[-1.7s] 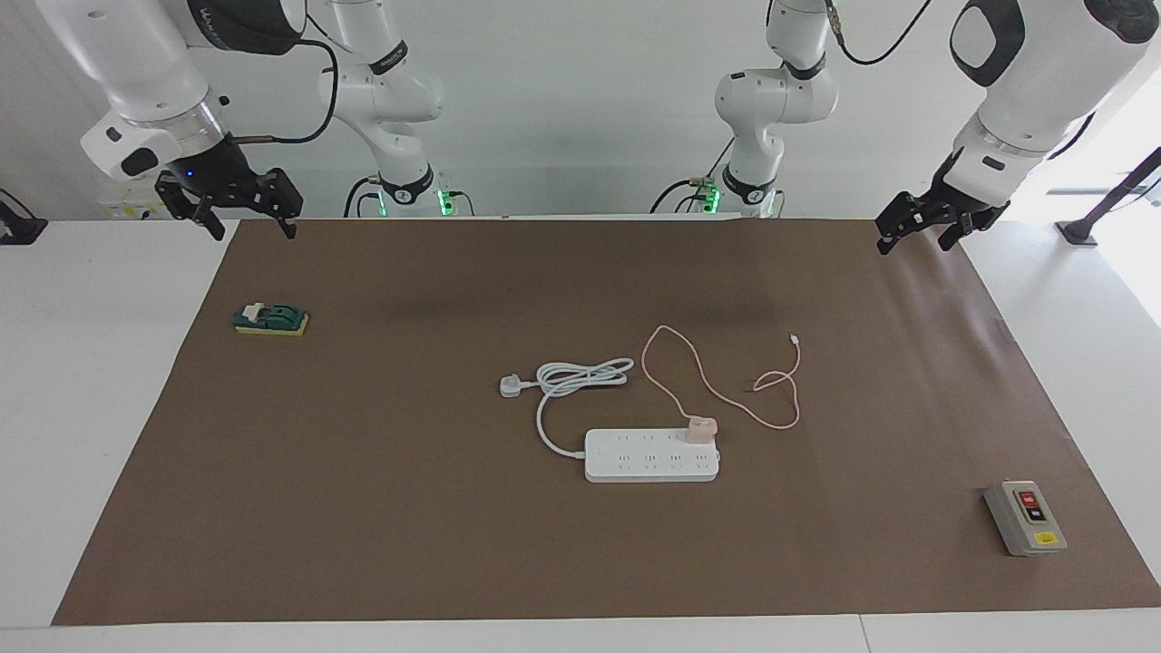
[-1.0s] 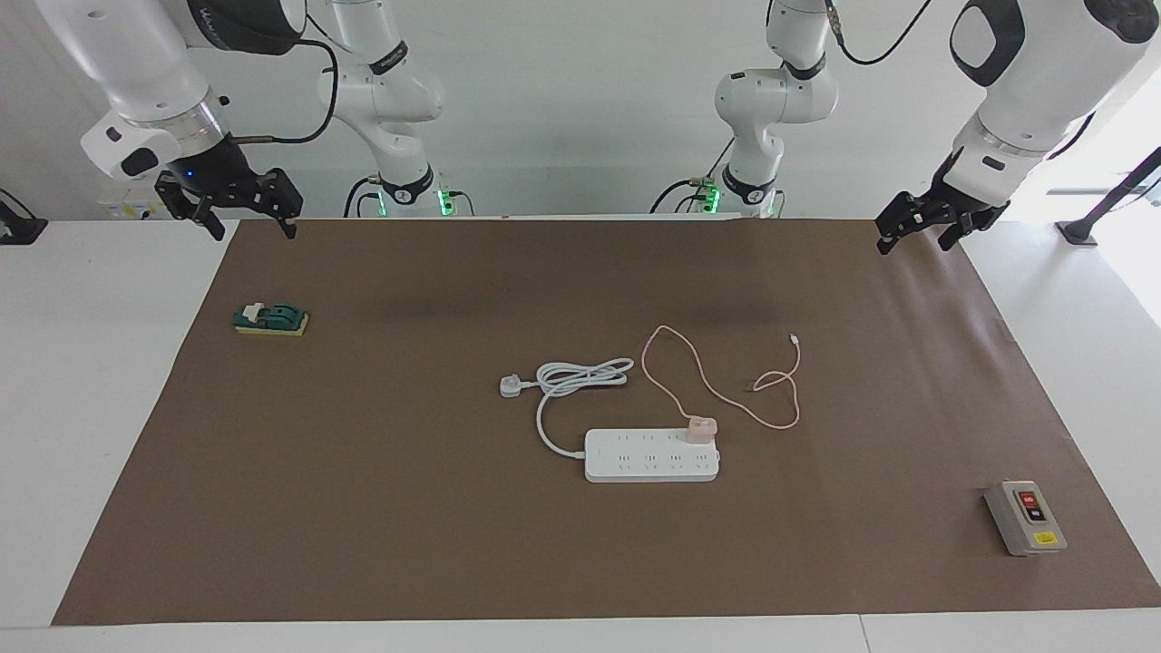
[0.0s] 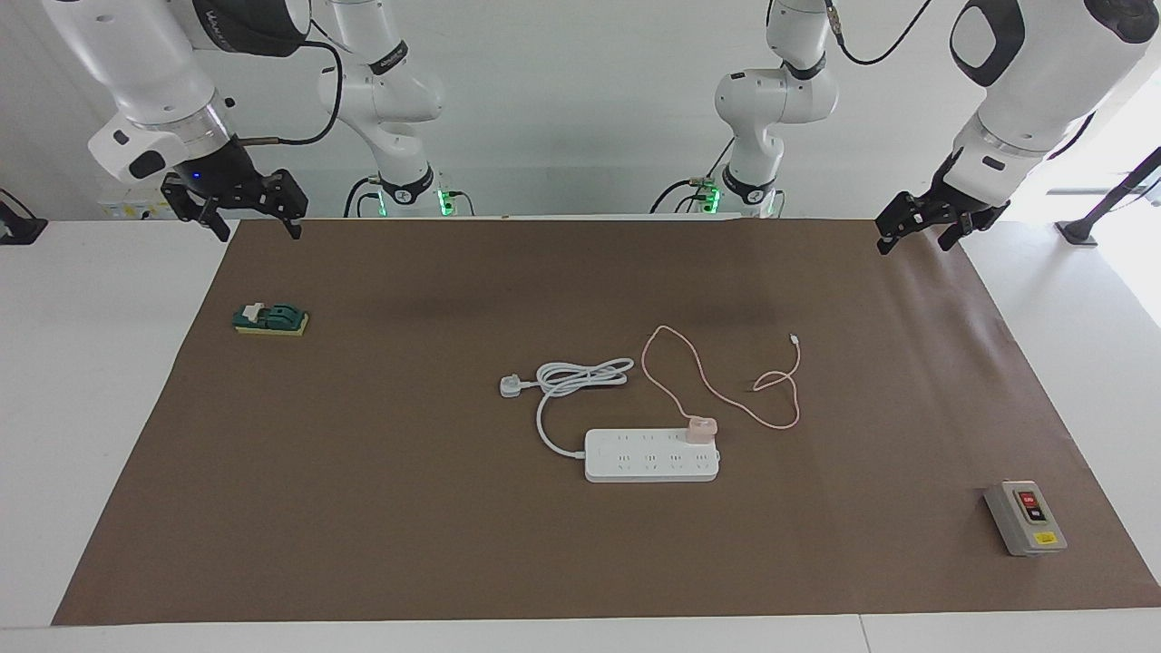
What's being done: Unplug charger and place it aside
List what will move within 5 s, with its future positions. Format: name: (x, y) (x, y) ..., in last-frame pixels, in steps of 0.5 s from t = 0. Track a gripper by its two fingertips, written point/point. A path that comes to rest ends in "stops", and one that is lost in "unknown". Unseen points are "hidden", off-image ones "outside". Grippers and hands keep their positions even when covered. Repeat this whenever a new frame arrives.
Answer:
robot's left gripper: (882, 251)/(938, 247) (863, 278)/(920, 273) (875, 278)/(931, 271) (870, 292)/(920, 277) (828, 372)/(856, 336) (776, 423)/(771, 374) (728, 454)/(716, 404) (716, 457)/(704, 407) (715, 457)/(703, 409) (704, 442)/(700, 423) (703, 440)/(700, 424)
robot's right gripper: (229, 236)/(295, 234) (229, 236)/(295, 234) (233, 237)/(299, 234) (247, 238)/(312, 236) (270, 243)/(332, 246) (366, 295)/(413, 310) (469, 333)/(498, 363) (541, 361)/(559, 402) (564, 381)/(574, 427) (591, 411)/(596, 462) (608, 422)/(614, 472)

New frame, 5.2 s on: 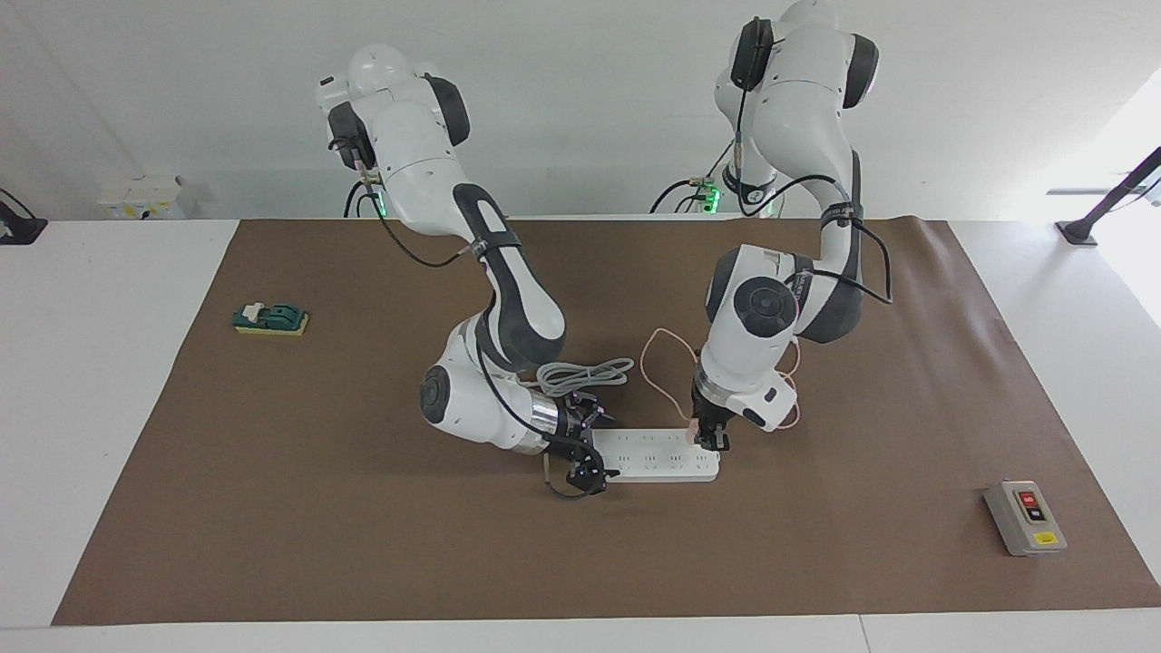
pink charger with cable: (702, 430) (702, 430) (702, 430) (712, 425) (761, 405) (800, 376) (823, 356) (828, 355) stops
robot's left gripper: (703, 440)/(700, 424) (703, 440)/(700, 424) (704, 440)/(700, 424) (730, 434)/(726, 417) (765, 411)/(770, 396) (809, 368)/(823, 359) (817, 354)/(831, 348) (868, 329)/(902, 313) (935, 294)/(973, 276) (944, 291)/(987, 273) (926, 297)/(972, 280)
robot's right gripper: (610, 426)/(615, 475) (608, 429)/(615, 478) (608, 433)/(614, 479) (608, 433)/(614, 479) (608, 433)/(614, 479) (608, 432)/(614, 480) (603, 426)/(609, 477) (537, 398)/(547, 449) (444, 365)/(472, 405) (323, 348)/(369, 366) (214, 323)/(274, 323)

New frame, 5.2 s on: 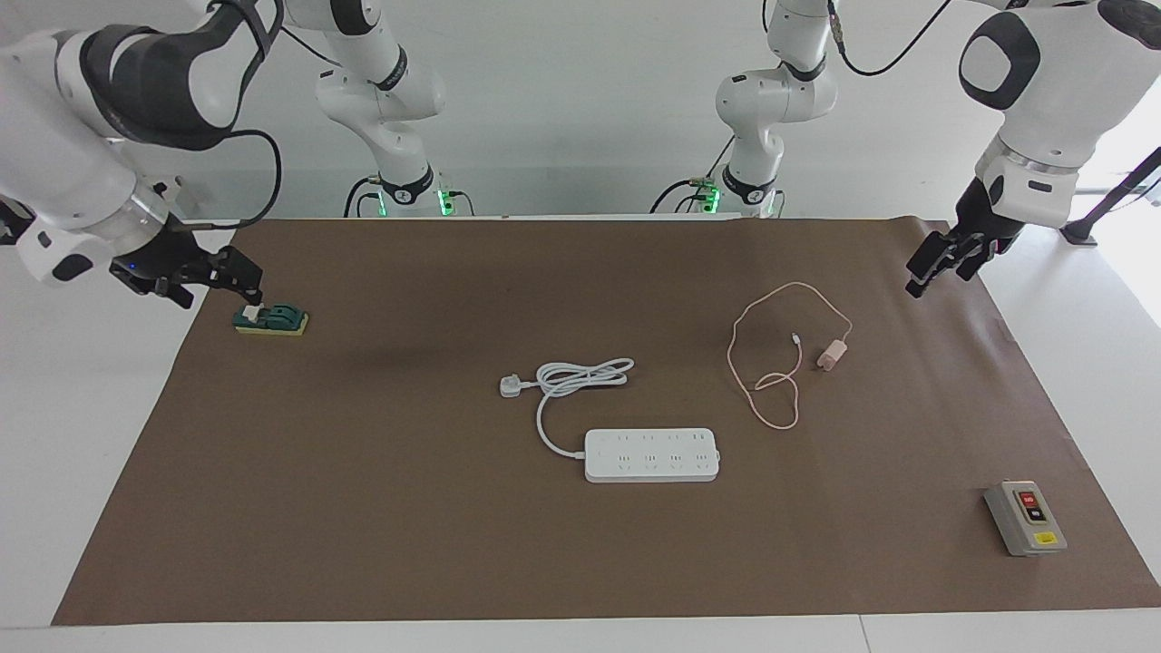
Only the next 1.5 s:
robot's left gripper: (918, 292)/(964, 276) (911, 256)/(964, 247) (892, 250)/(947, 244) (879, 242)/(935, 239)
robot's right gripper: (191, 300)/(255, 298) (201, 219)/(268, 214) (215, 231)/(283, 227) (213, 231)/(280, 227)

